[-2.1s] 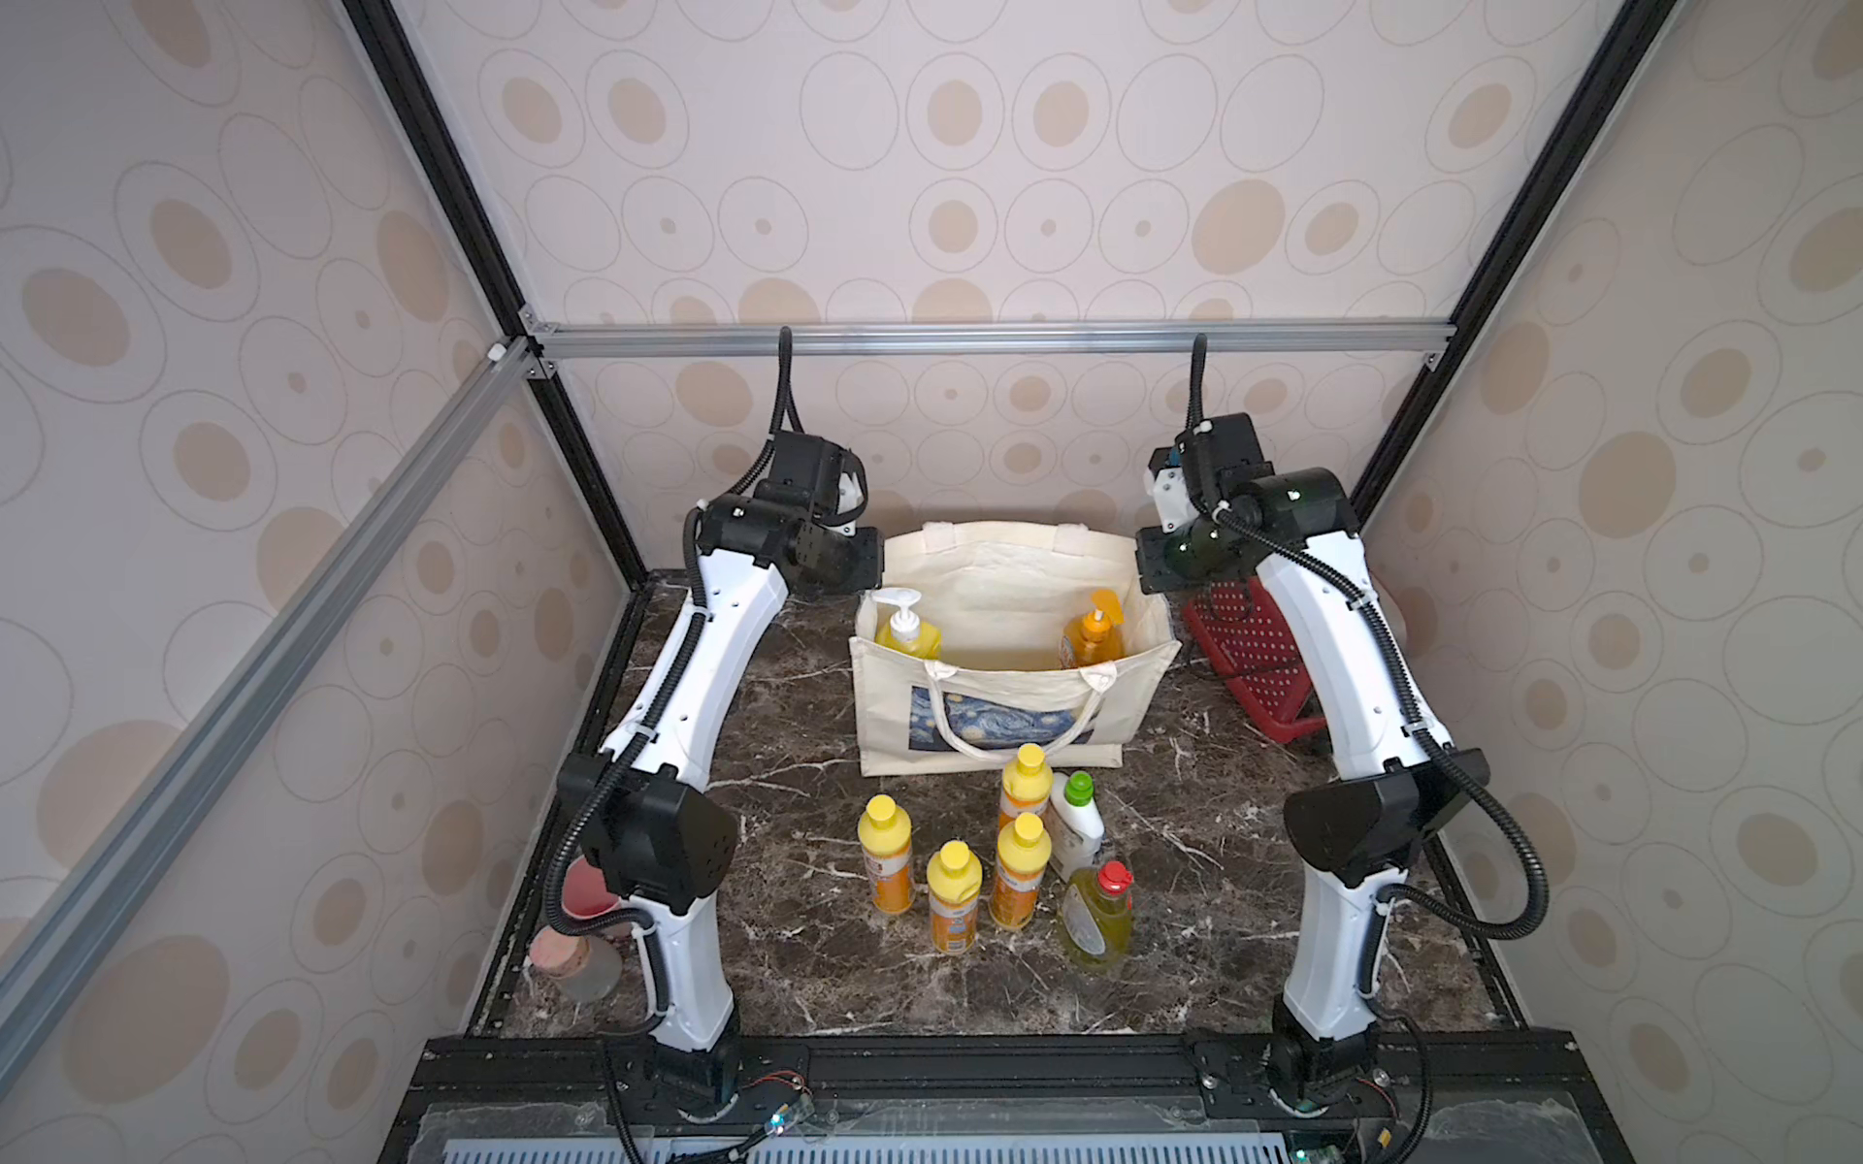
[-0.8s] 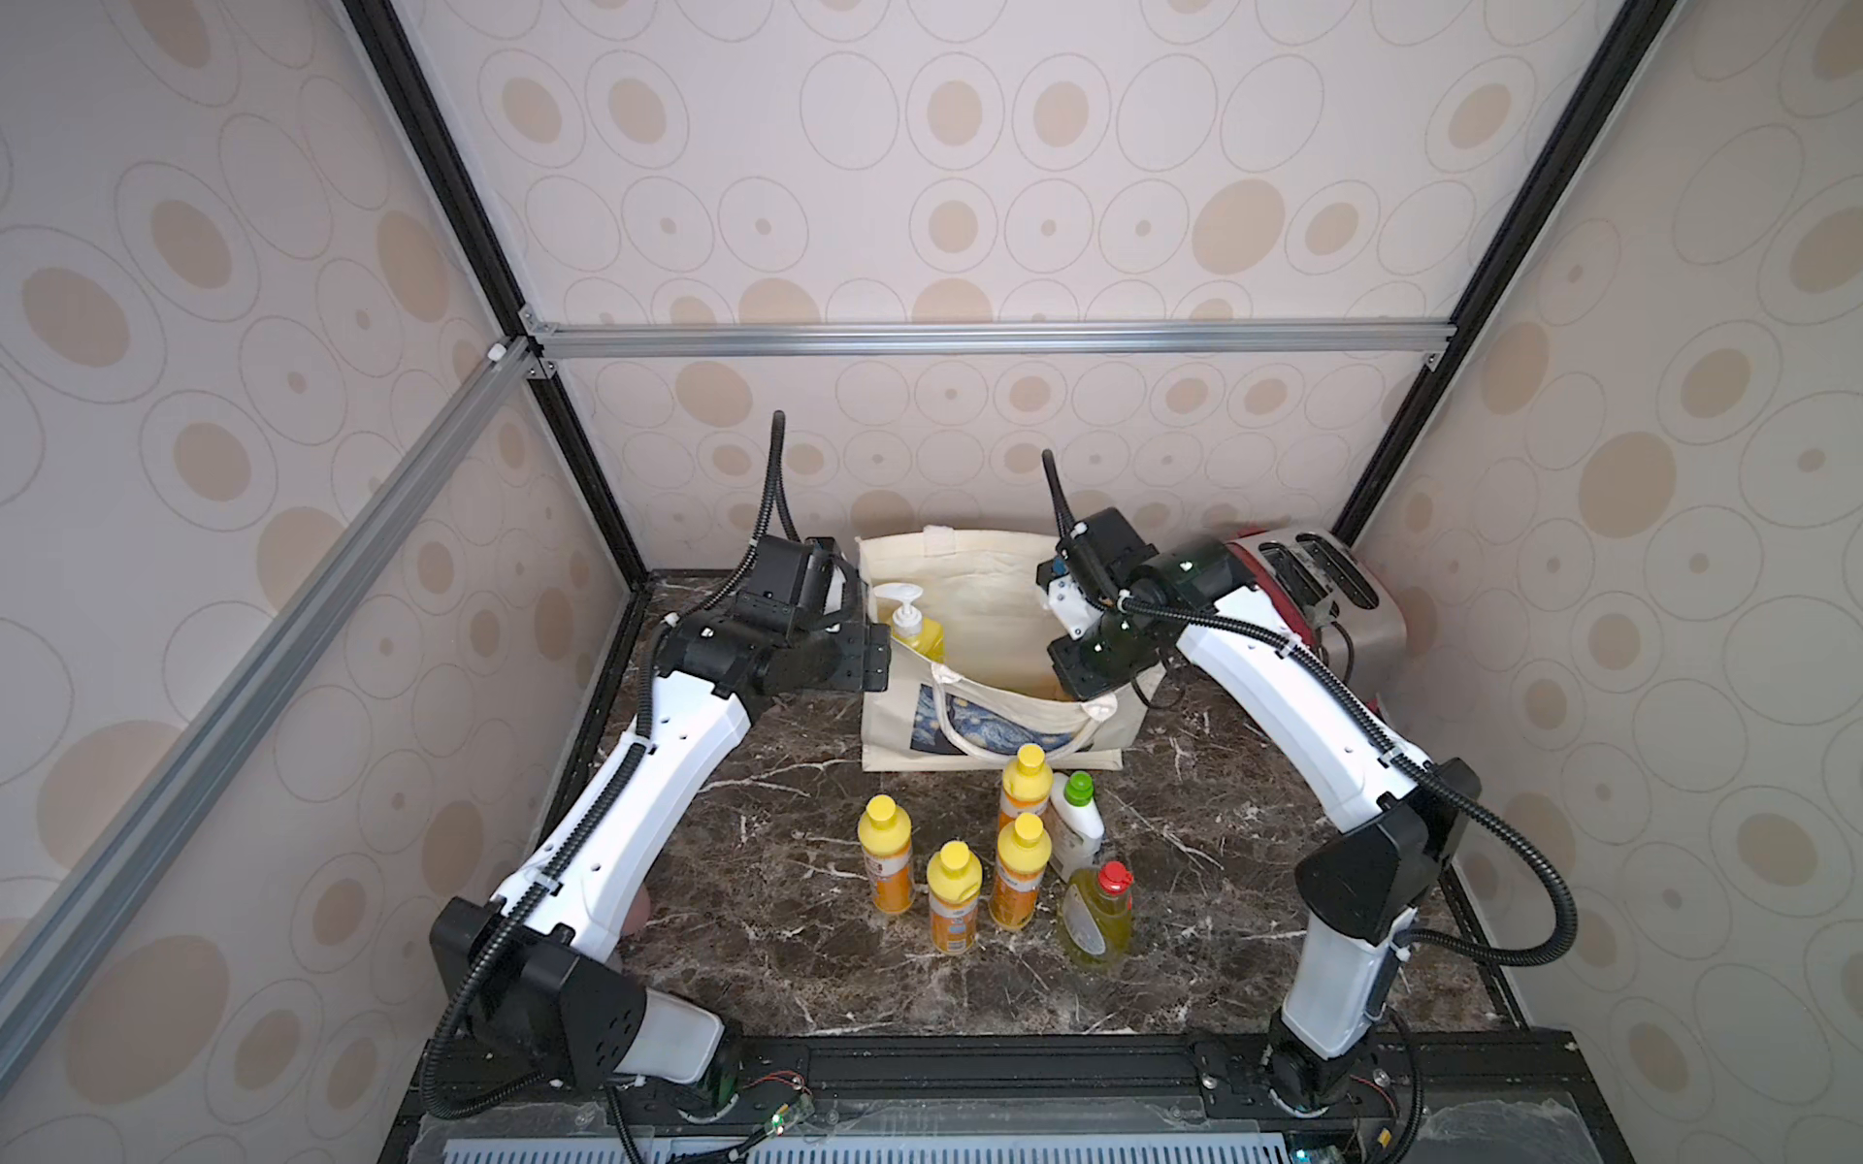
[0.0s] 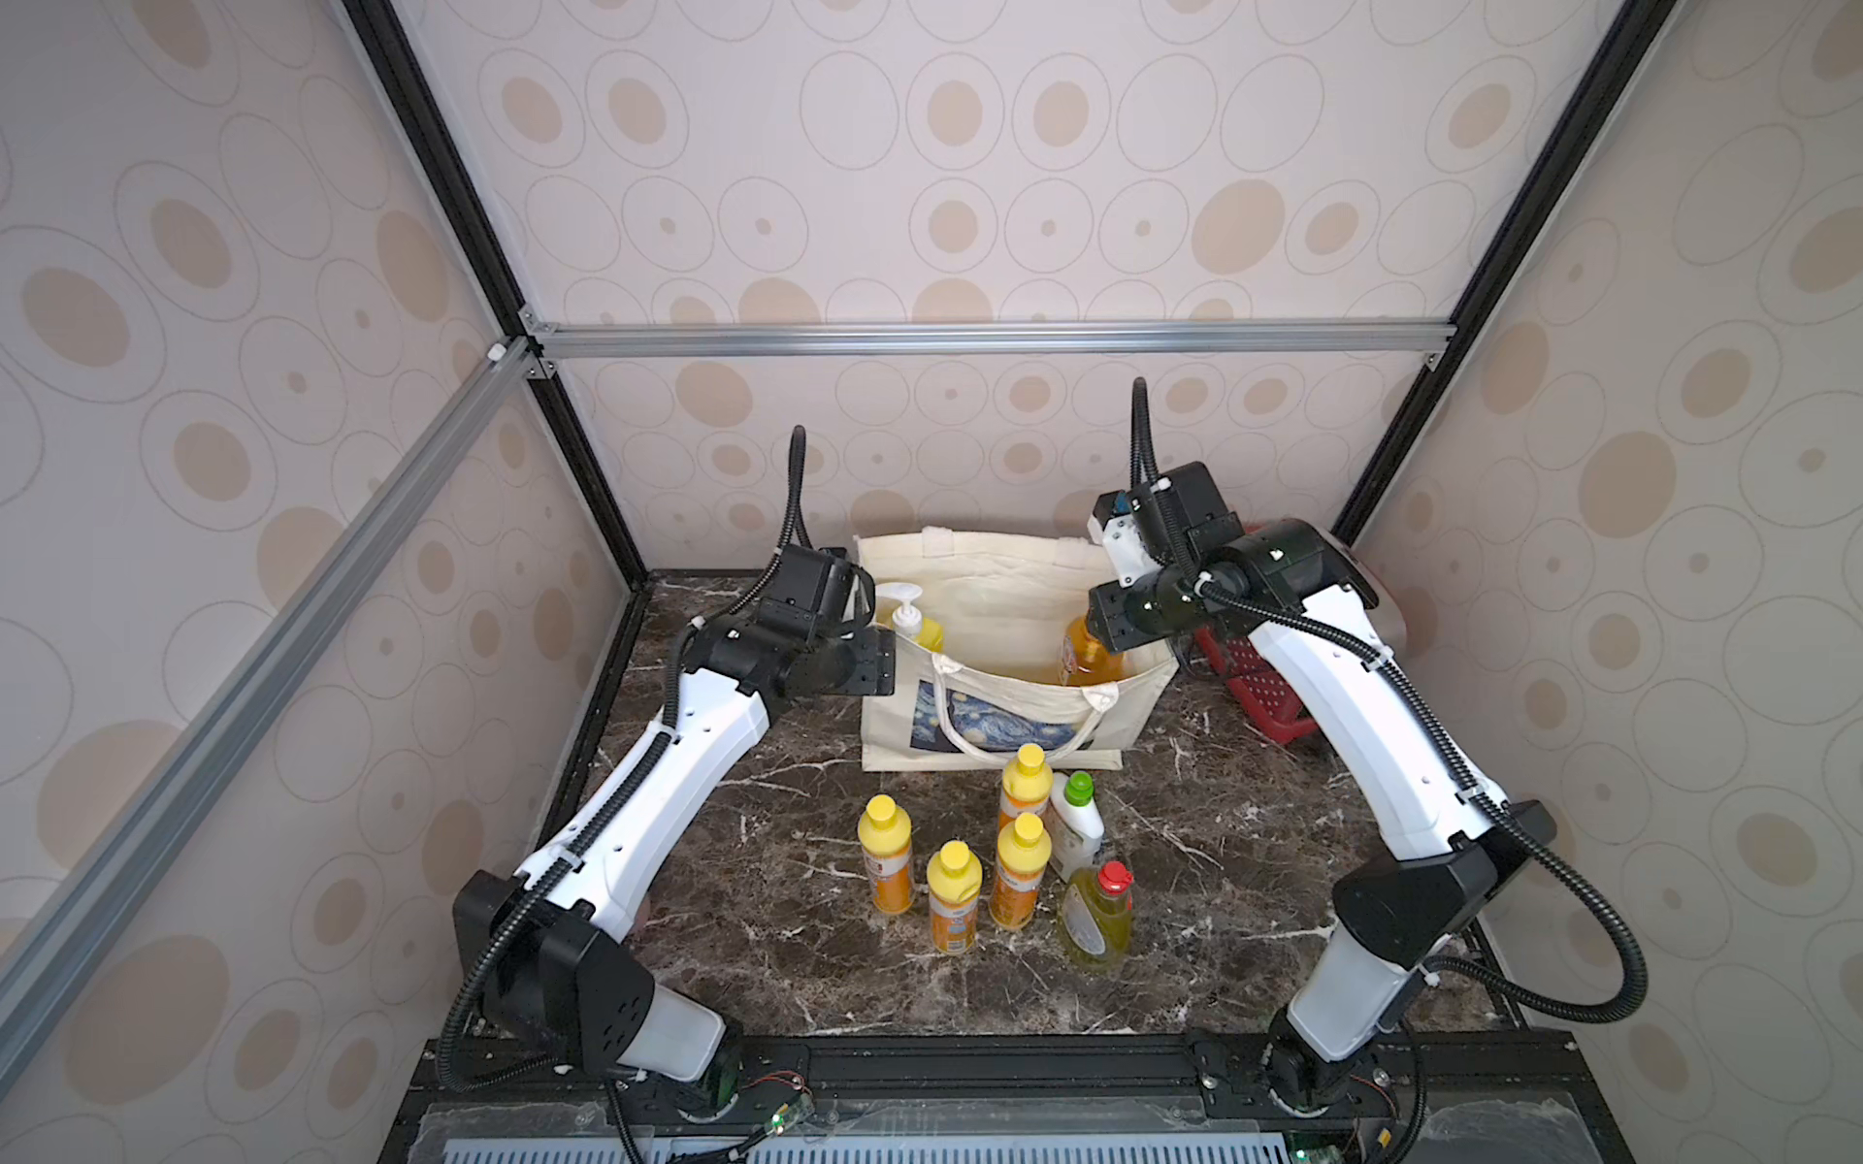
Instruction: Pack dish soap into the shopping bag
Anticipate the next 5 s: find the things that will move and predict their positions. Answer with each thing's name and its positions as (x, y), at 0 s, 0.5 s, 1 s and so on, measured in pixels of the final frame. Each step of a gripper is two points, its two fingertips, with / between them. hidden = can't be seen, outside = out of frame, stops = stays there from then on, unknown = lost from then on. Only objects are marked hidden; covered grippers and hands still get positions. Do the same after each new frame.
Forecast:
orange bottle with yellow cap: (1022, 797) (1022, 797) (1022, 797) (1022, 797) (1022, 797) (1022, 797) (1010, 765) (990, 713) (1057, 606) (1065, 583) (1043, 602)
left gripper: (891, 687)/(891, 640) (859, 704)/(856, 658) (843, 738)/(835, 696) (838, 774)/(830, 736) (838, 771)/(830, 736) (838, 768)/(830, 733) (838, 751)/(830, 707) (865, 649)/(856, 605) (878, 660)/(873, 616) (879, 670)/(877, 643) (876, 676)/(876, 662)
right gripper: (1112, 652)/(1092, 617) (1109, 719)/(1071, 687) (1063, 775)/(1030, 746) (1028, 792)/(1001, 751) (1016, 794)/(990, 754) (1010, 786)/(996, 754) (1004, 751)/(990, 716) (1010, 698)/(990, 672) (1078, 587)/(1051, 559) (1071, 560)/(1047, 532) (1036, 576)/(1017, 549)

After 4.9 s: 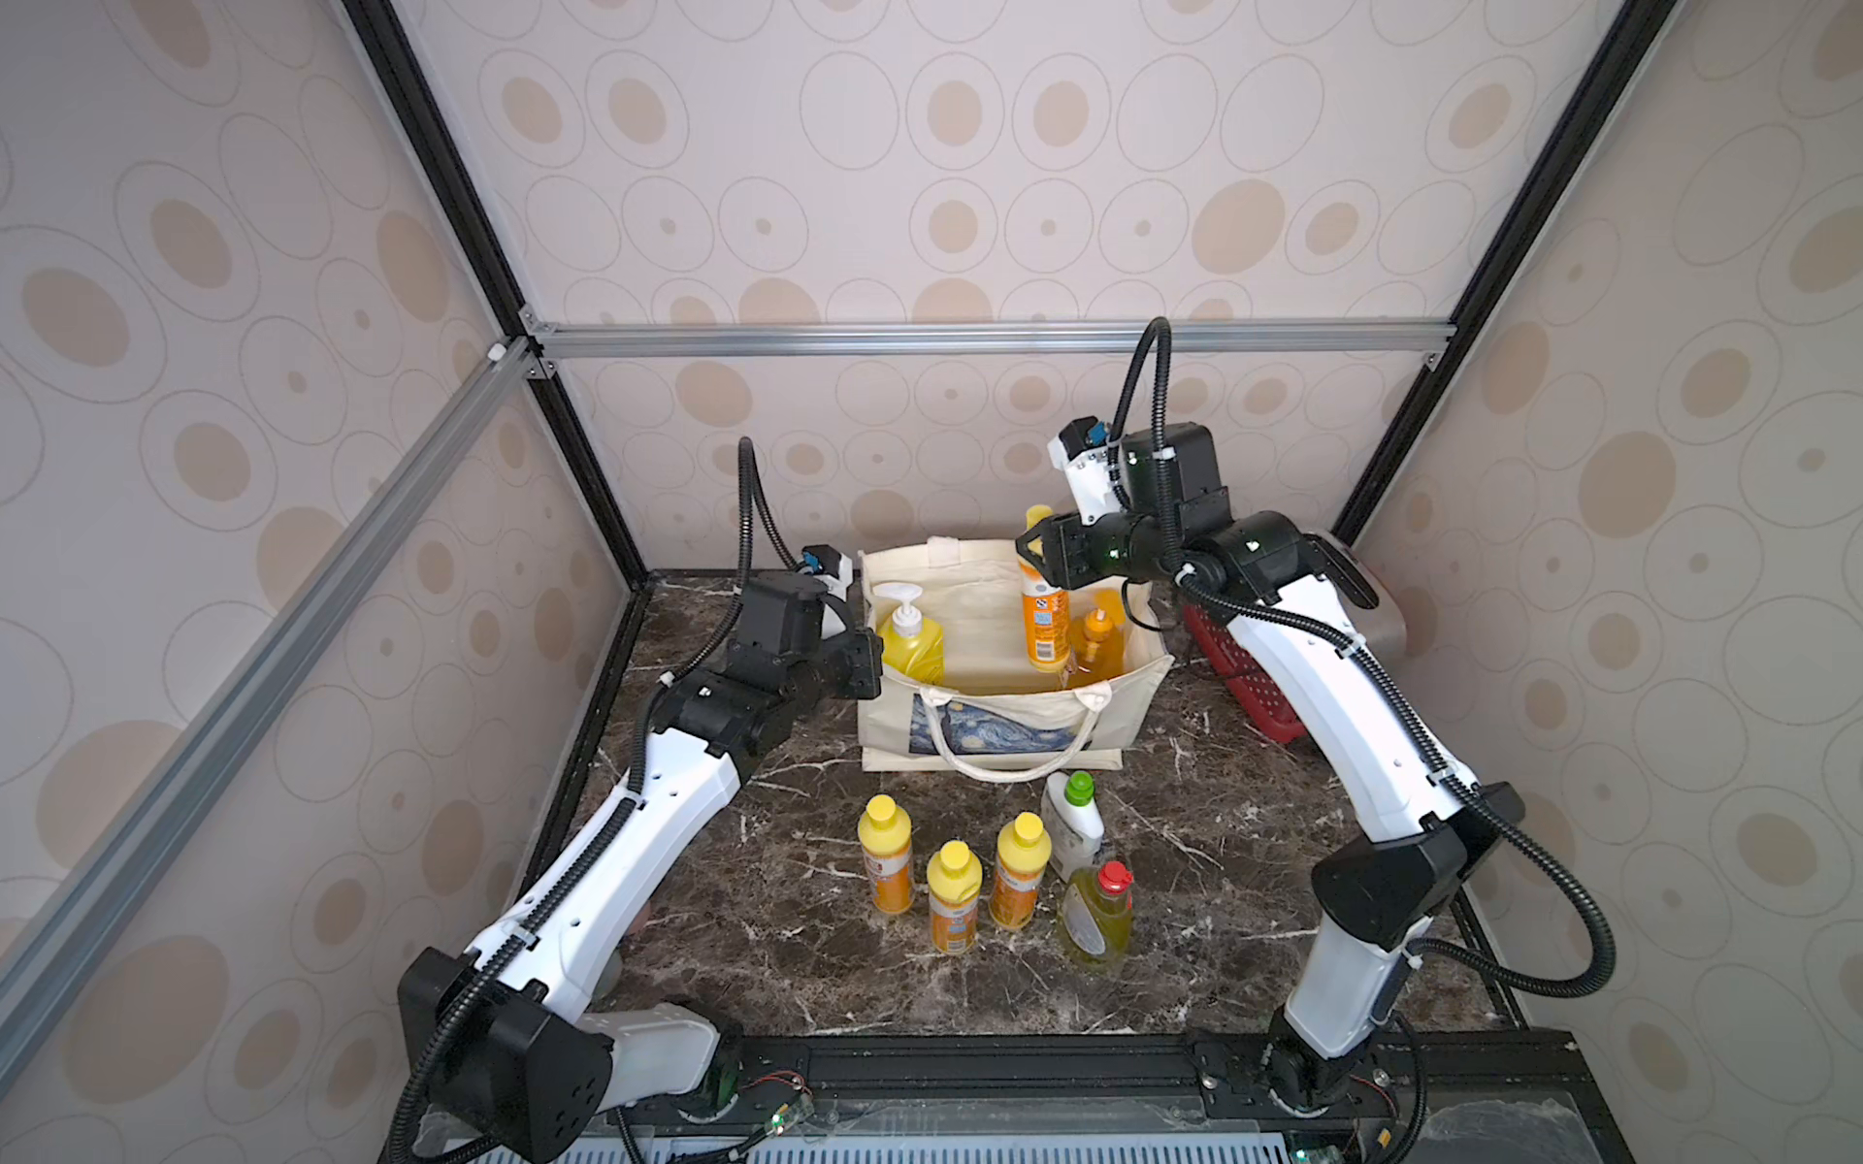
orange bottle with yellow cap: (1045, 594) (1033, 634) (1036, 645) (1038, 661) (1039, 661) (1000, 635) (965, 637) (962, 664) stops
right gripper: (1039, 567)/(1019, 541) (1025, 608)/(1010, 582) (1029, 615)/(1014, 589) (1034, 632)/(1020, 608) (1032, 634)/(1018, 611) (1001, 609)/(984, 586) (967, 613)/(948, 589) (955, 641)/(939, 618) (971, 638)/(948, 607) (1001, 636)/(965, 594) (1032, 726)/(994, 689)

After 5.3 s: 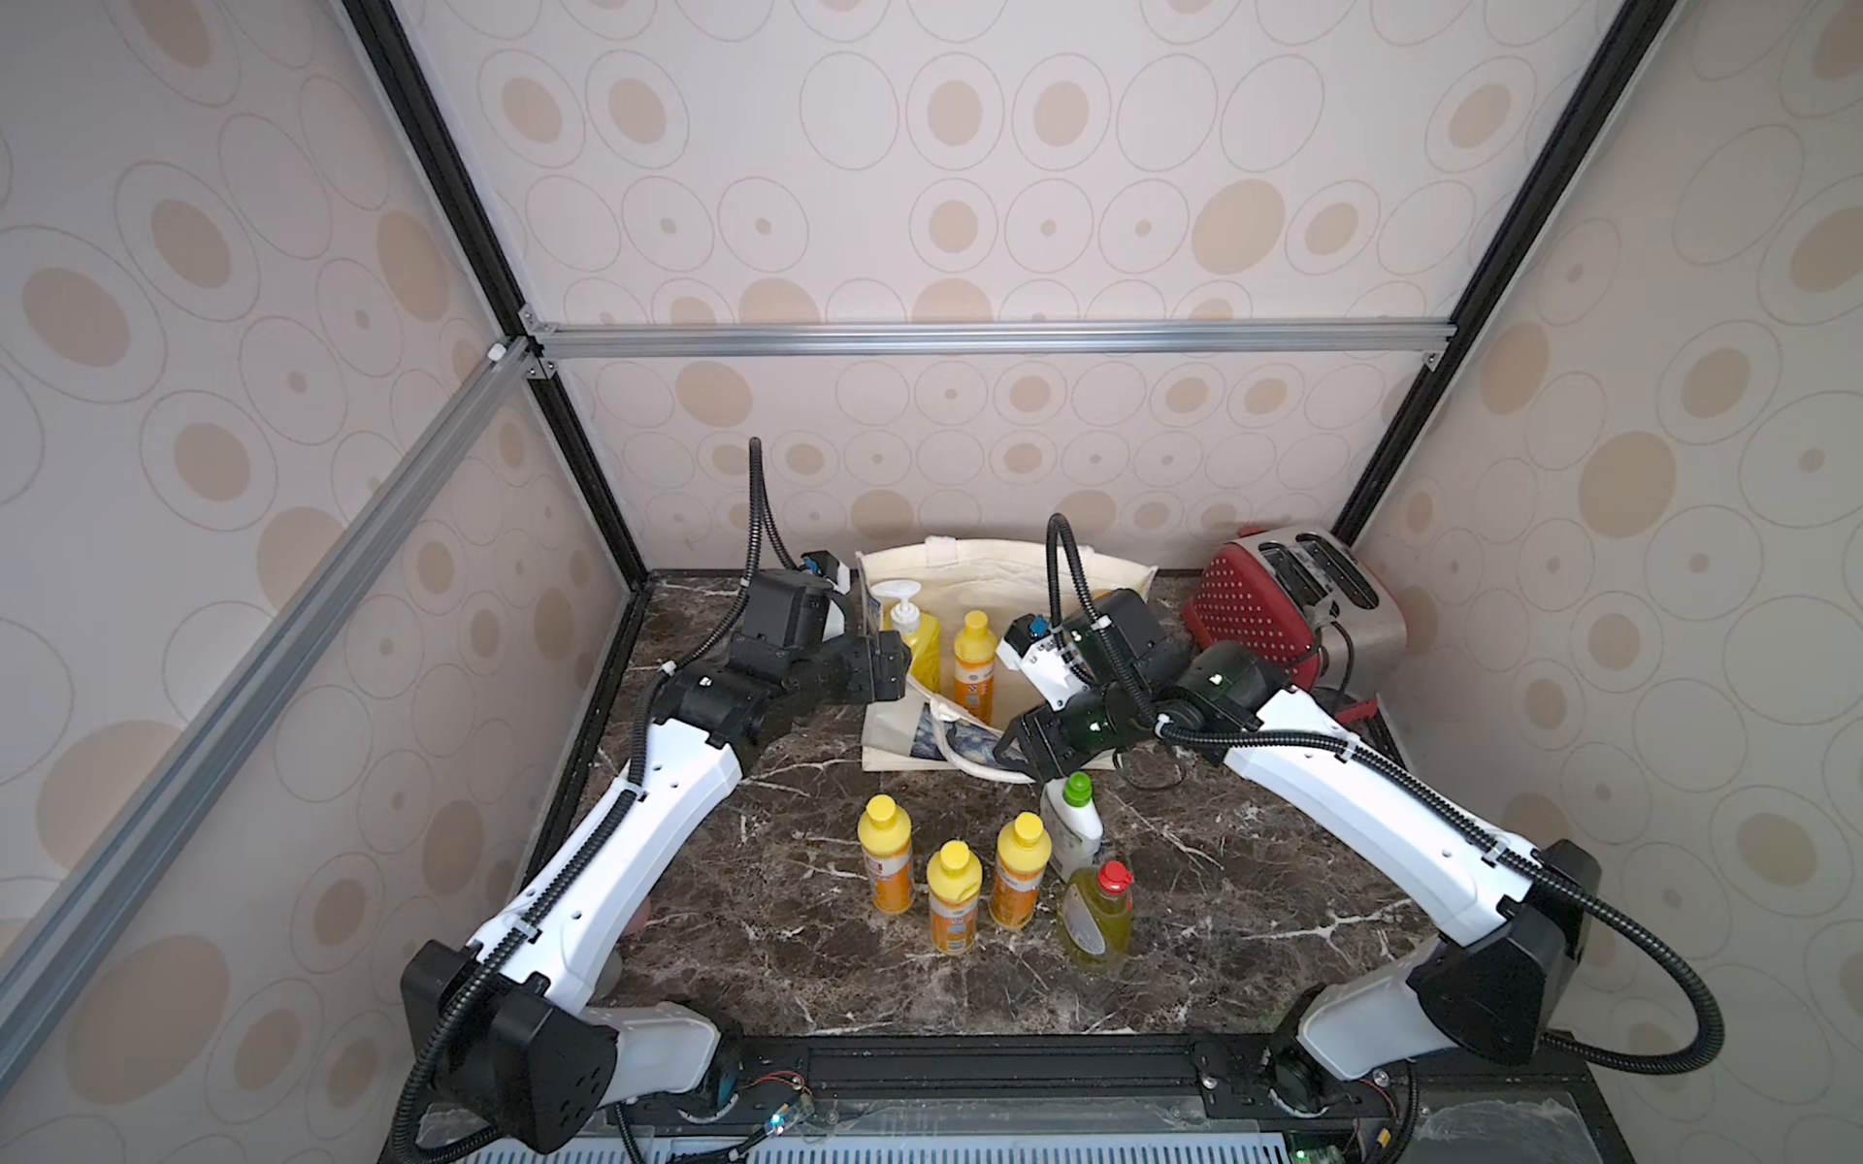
left gripper: (899, 693)/(905, 646) (896, 719)/(901, 695) (894, 722)/(897, 704) (894, 722)/(897, 704) (894, 722)/(897, 704) (894, 722)/(897, 704) (894, 725)/(898, 698) (894, 733)/(899, 684) (882, 725)/(885, 675) (858, 736)/(859, 687) (831, 780)/(825, 733)
right gripper: (1030, 780)/(996, 748) (1018, 750)/(985, 713) (981, 693)/(955, 646) (978, 689)/(954, 644) (971, 673)/(952, 637) (967, 654)/(949, 626) (962, 641)/(944, 615) (958, 649)/(940, 623) (955, 643)/(931, 599) (1004, 673)/(966, 628) (1046, 828)/(1008, 791)

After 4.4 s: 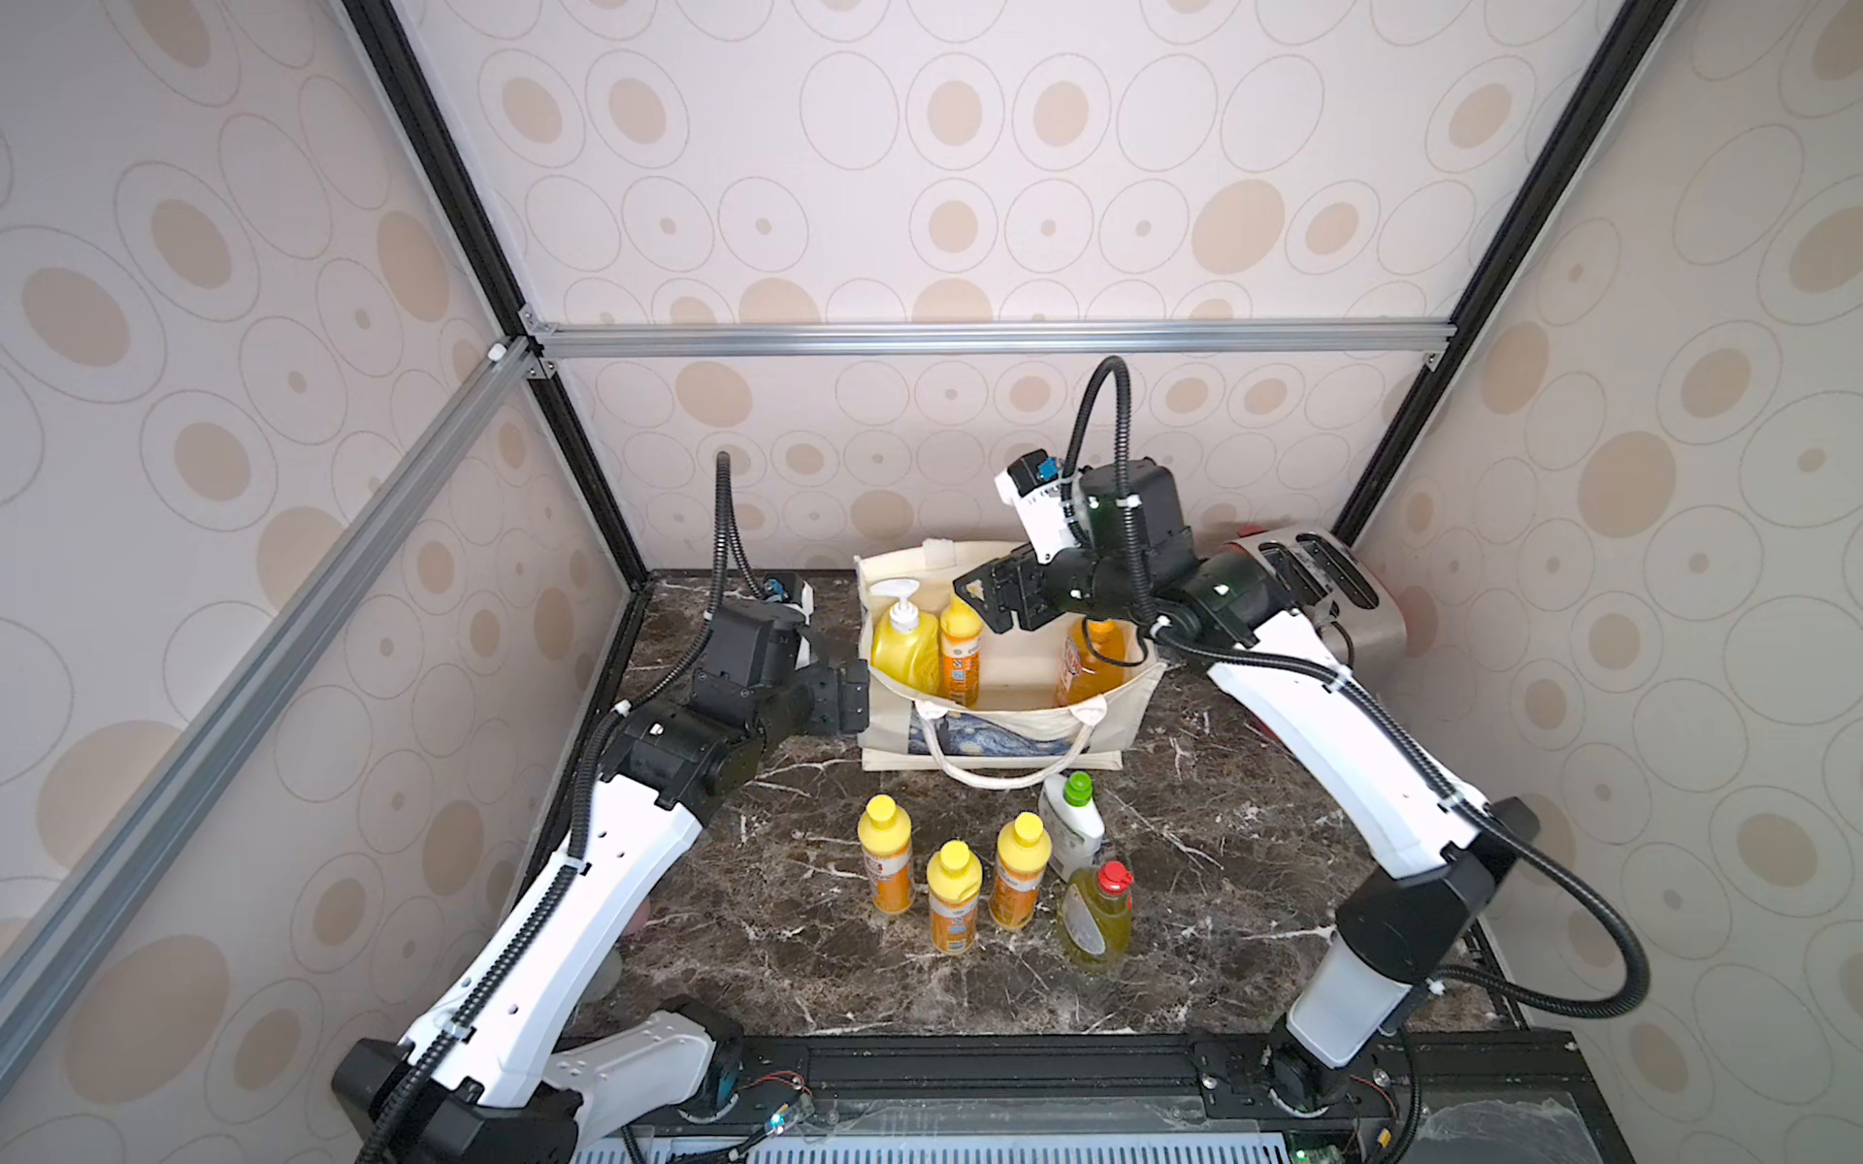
orange bottle with yellow cap: (1019, 870) (1019, 870) (1019, 870) (1019, 870) (1023, 842) (1008, 771) (990, 672) (1009, 590) (988, 623) (971, 648) (965, 660)
left gripper: (865, 725)/(867, 675) (838, 768)/(834, 721) (821, 797)/(812, 751) (824, 792)/(815, 745) (824, 792)/(815, 745) (824, 792)/(815, 745) (824, 792)/(815, 745) (835, 696)/(820, 647) (879, 692)/(875, 646) stops
right gripper: (993, 631)/(955, 585) (1035, 787)/(997, 747) (1051, 893)/(1016, 856) (1028, 879)/(1004, 844) (1039, 853)/(1016, 820) (1037, 789)/(1008, 759) (1017, 690)/(985, 664) (1021, 600)/(992, 573) (981, 621)/(960, 597) (965, 656)/(944, 632) (957, 660)/(937, 636)

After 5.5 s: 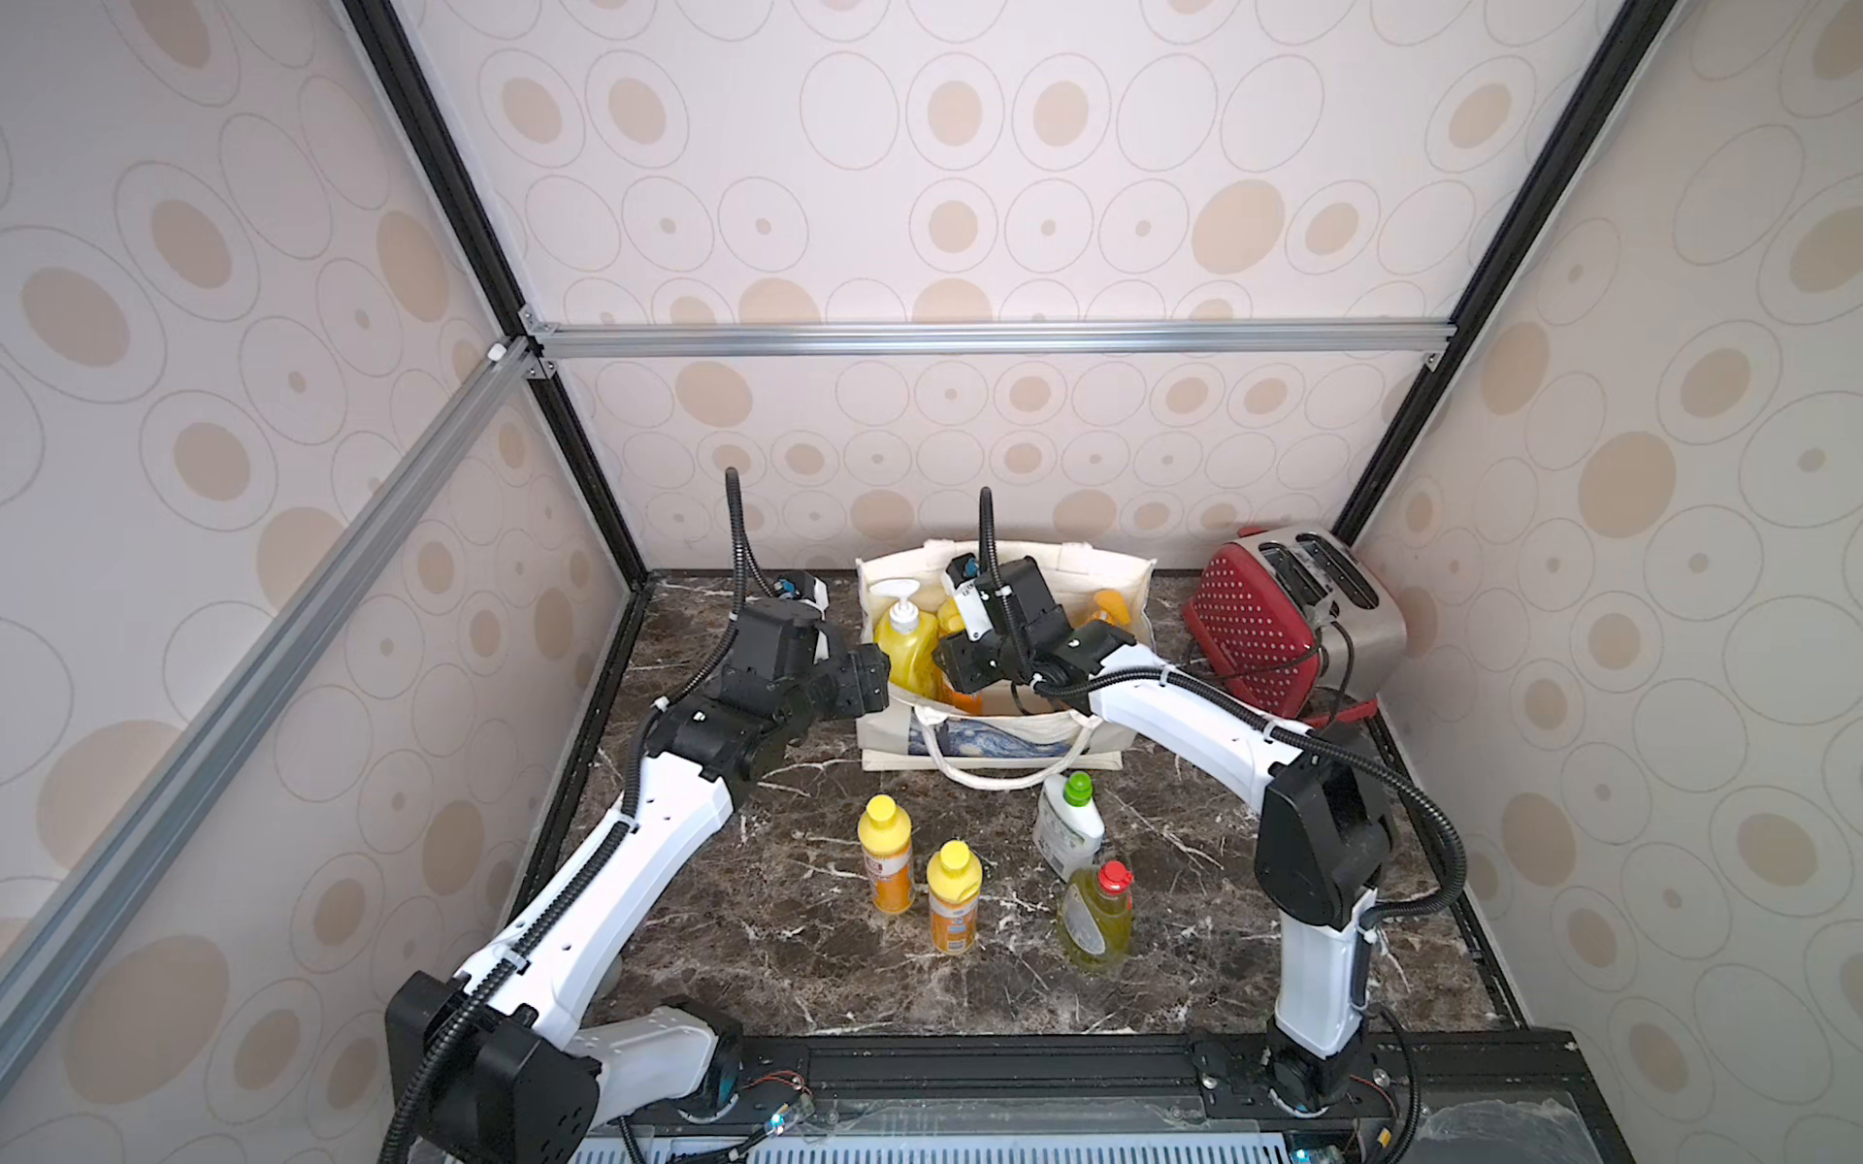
right gripper: (952, 675)/(934, 649) (943, 657)/(918, 619) (992, 659)/(960, 620) (1010, 694)/(977, 658) (985, 711)/(957, 673) (981, 703)/(954, 665) (977, 697)/(951, 660) stops

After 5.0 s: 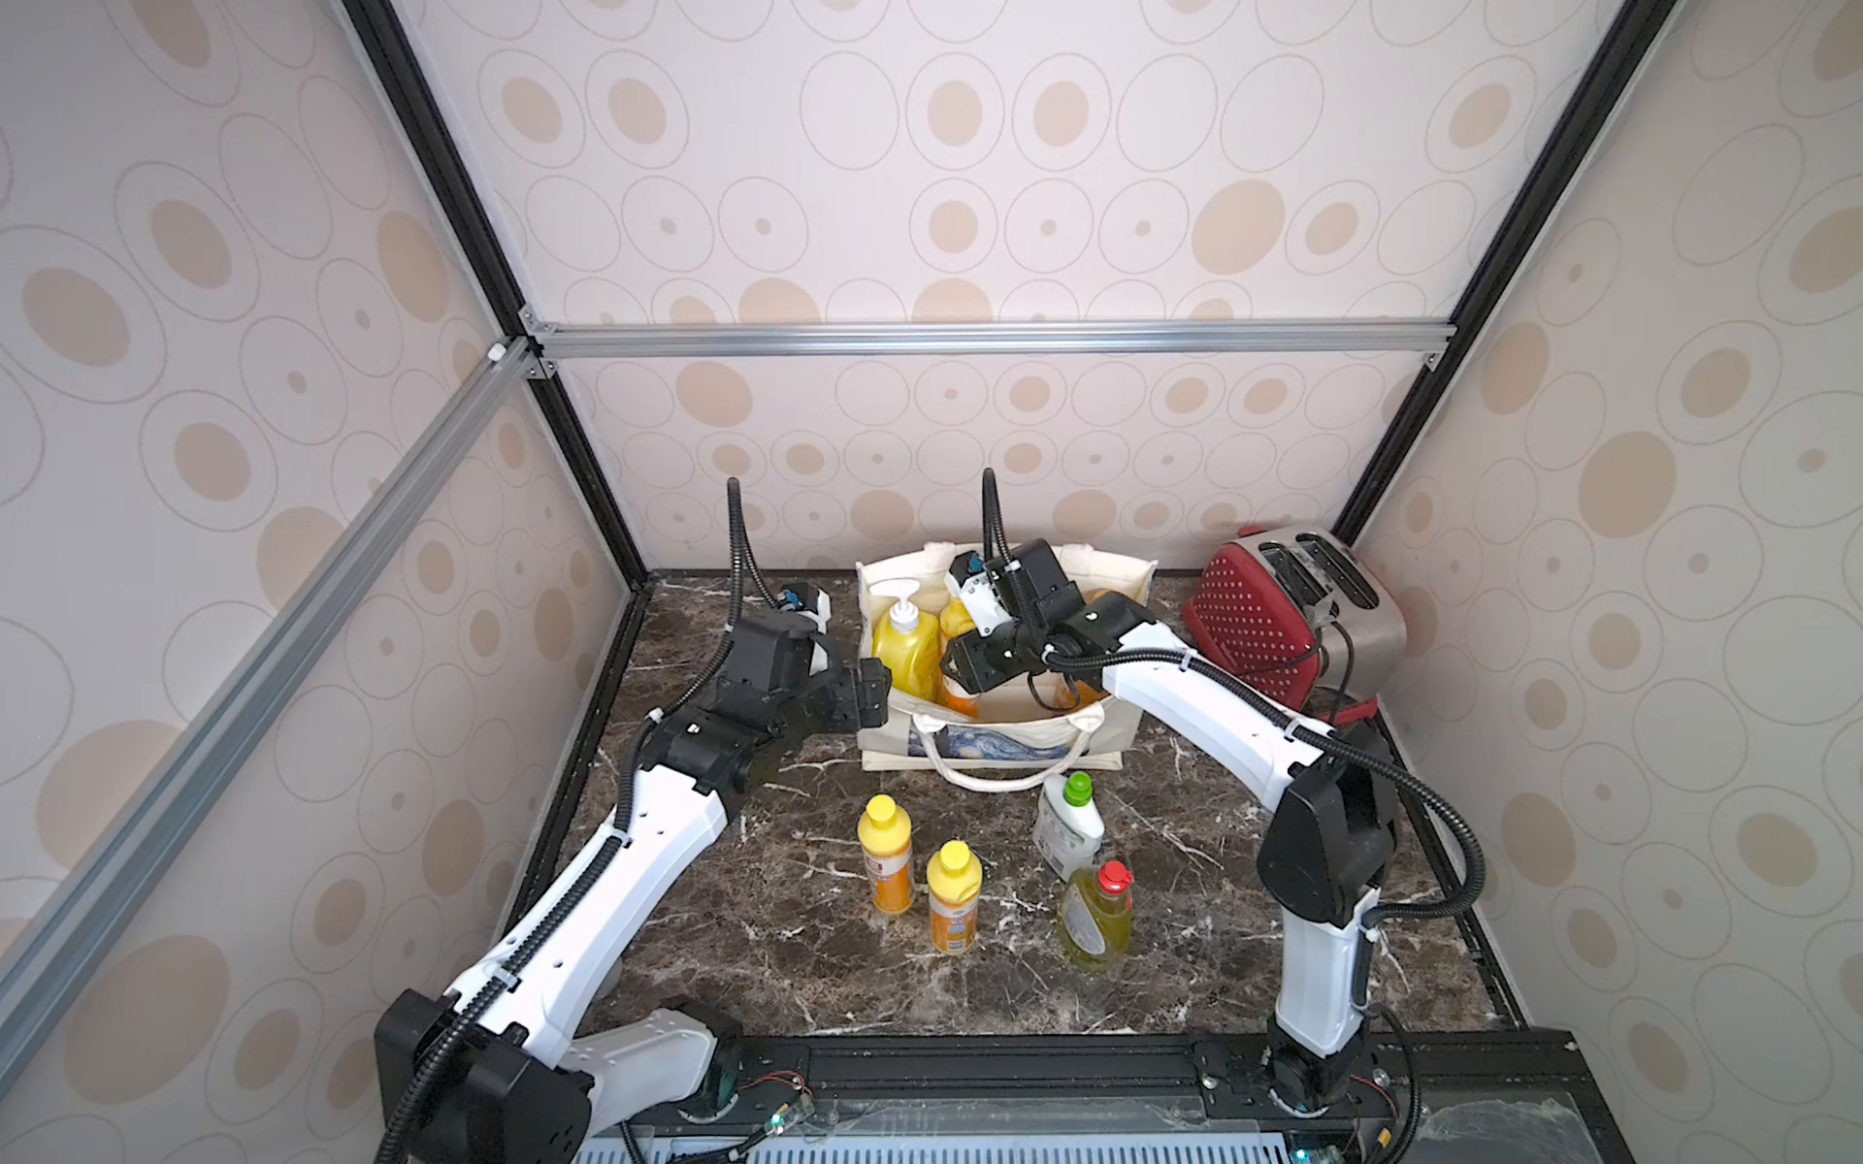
orange bottle with yellow cap: (952, 893) (952, 893) (952, 893) (952, 893) (952, 893) (952, 893) (952, 893) (955, 871) (959, 846) (990, 771) (1061, 640)
left gripper: (885, 716)/(885, 669) (885, 716)/(885, 669) (885, 716)/(885, 669) (885, 719)/(888, 672) (844, 731)/(834, 680) (836, 791)/(827, 744) (835, 803)/(827, 756) stops
right gripper: (967, 690)/(943, 655) (955, 681)/(931, 646) (955, 689)/(928, 654) (952, 679)/(923, 641) (1026, 683)/(984, 643) (1054, 868)/(1015, 832) (984, 927)/(946, 892) (976, 905)/(942, 873) (981, 875)/(950, 847) (1019, 790)/(990, 763) (1090, 644)/(1055, 613)

